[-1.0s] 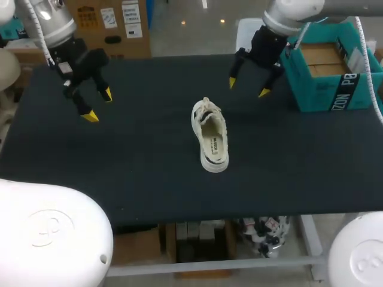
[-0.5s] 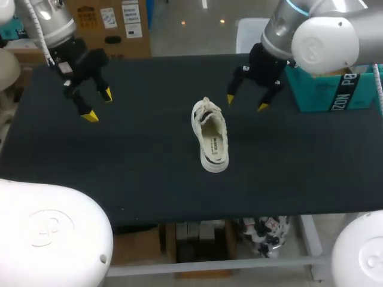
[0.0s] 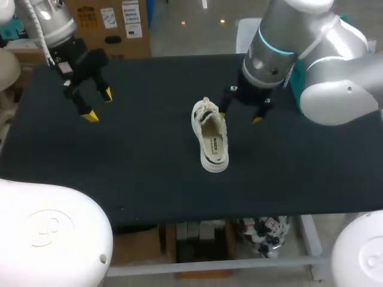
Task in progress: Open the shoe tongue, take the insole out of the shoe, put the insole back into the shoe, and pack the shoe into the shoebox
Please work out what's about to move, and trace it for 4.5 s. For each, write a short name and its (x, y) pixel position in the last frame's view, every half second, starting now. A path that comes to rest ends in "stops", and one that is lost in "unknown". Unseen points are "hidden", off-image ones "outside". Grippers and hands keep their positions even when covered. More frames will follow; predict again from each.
white sneaker: (211, 135) (211, 135) (211, 135) (211, 133) (218, 110) (243, 79) (277, 52) (311, 25) (318, 36) (326, 48)
robot's right gripper: (241, 116) (234, 124) (227, 129) (225, 126) (230, 104) (247, 54) (294, 22) (326, 9) (334, 22) (339, 36)

